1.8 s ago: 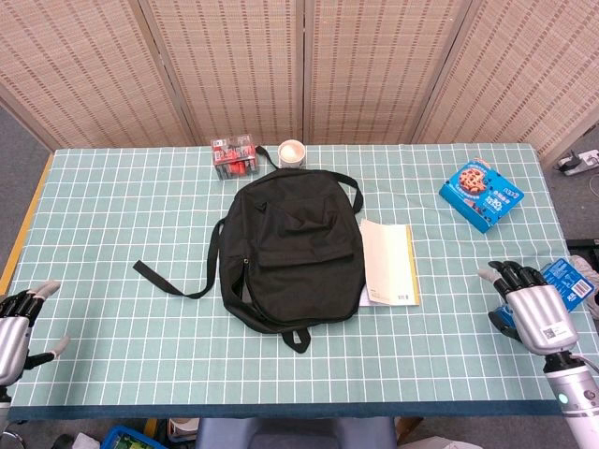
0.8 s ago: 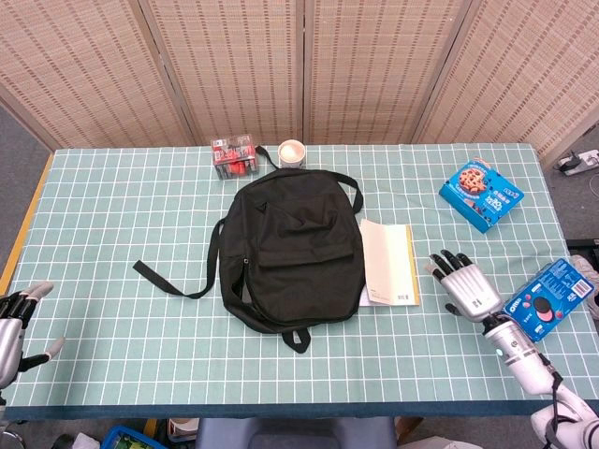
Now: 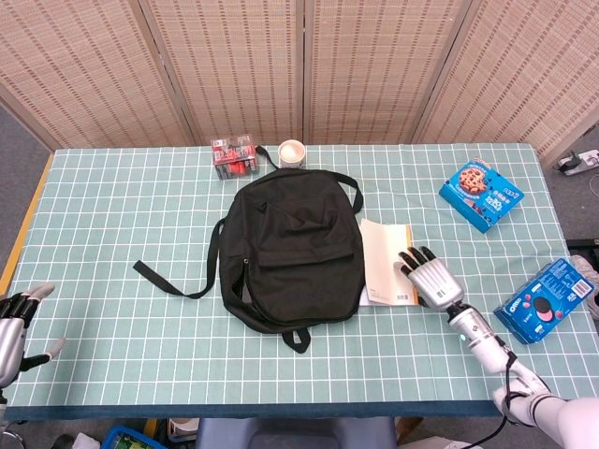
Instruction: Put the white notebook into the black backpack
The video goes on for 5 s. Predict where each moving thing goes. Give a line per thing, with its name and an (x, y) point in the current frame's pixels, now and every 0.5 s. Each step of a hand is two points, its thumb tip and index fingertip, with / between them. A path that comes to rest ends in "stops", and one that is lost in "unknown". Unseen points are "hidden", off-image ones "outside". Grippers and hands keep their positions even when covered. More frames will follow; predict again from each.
white notebook: (388, 264) (380, 257) (364, 247) (359, 242) (363, 239) (381, 230) (404, 215) (418, 209) (425, 210) (427, 209) (430, 209)
black backpack: (291, 251) (290, 251) (284, 248) stops
left robot hand: (64, 340)/(53, 285) (64, 340)/(54, 285) (63, 341)/(54, 285) (62, 342)/(53, 286) (64, 337)/(56, 282) (88, 326)/(89, 271) (138, 315)/(153, 265) (188, 313)/(214, 272) (227, 313)/(259, 279) (241, 301)/(266, 266) (249, 298)/(273, 262)
right robot hand: (414, 297)/(396, 266) (400, 290)/(382, 259) (385, 279)/(371, 254) (380, 272)/(371, 253) (387, 264)/(380, 248) (407, 245)/(404, 231) (433, 231)/(433, 216) (447, 227)/(449, 212) (454, 227)/(456, 212) (457, 228)/(459, 212) (459, 226)/(462, 210)

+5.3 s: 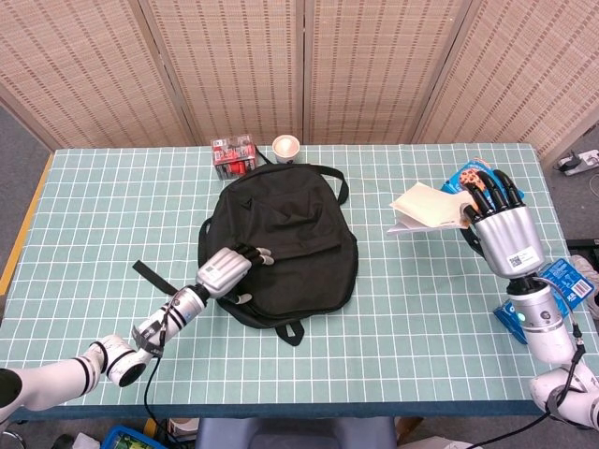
white notebook: (431, 210) (429, 210) (433, 210) (435, 210) (437, 211) (418, 222) (382, 250) (355, 269) (338, 283) (328, 292) (318, 306)
black backpack: (281, 246) (280, 246) (280, 246) (281, 246) (281, 246) (280, 245) (273, 245) (273, 246) (278, 251) (279, 260) (278, 260)
left robot hand: (250, 297)/(273, 261) (241, 299)/(260, 272) (246, 301)/(268, 266) (252, 294)/(267, 272) (256, 285)/(262, 276) (250, 263)/(252, 253) (233, 237)/(235, 222) (237, 237)/(237, 226) (249, 247)/(251, 237) (254, 253)/(255, 243) (242, 243)/(241, 233)
right robot hand: (461, 226)/(463, 210) (458, 228)/(461, 212) (462, 228)/(466, 212) (463, 228)/(467, 212) (465, 227)/(469, 211) (451, 242)/(454, 226) (421, 273)/(420, 254) (398, 292)/(393, 275) (380, 308)/(375, 291) (368, 318)/(362, 302) (363, 331)/(356, 316)

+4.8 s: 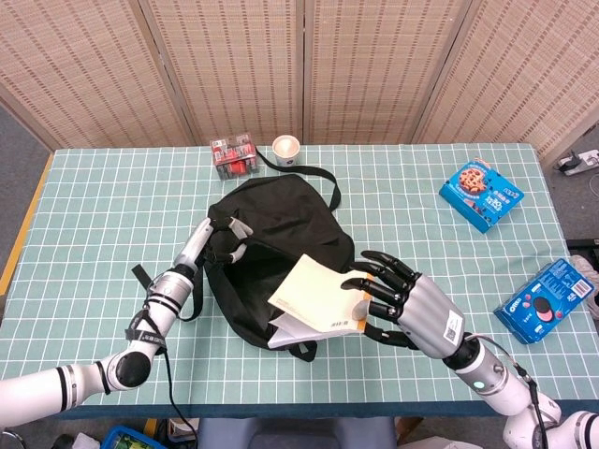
white notebook: (320, 301) (315, 313) (311, 308) (287, 291) (273, 286) (284, 288) (288, 284) (284, 277) (281, 272) (282, 271) hidden
left robot hand: (244, 246)/(244, 236) (238, 238)/(236, 228) (236, 235)/(234, 225) (232, 236)/(231, 226) (228, 239)/(226, 230) (222, 239)/(218, 231) (217, 240)/(212, 232) (218, 244)/(213, 235) (218, 245)/(212, 236) (218, 246)/(212, 236) (220, 248)/(220, 229)
right robot hand: (363, 327)/(356, 312) (363, 337)/(356, 322) (352, 324)/(345, 309) (325, 301)/(316, 287) (307, 291)/(297, 277) (318, 295)/(307, 282) (322, 292)/(310, 280) (315, 287)/(301, 276) (308, 281)/(292, 270) (310, 285)/(283, 266) (326, 295)/(296, 271)

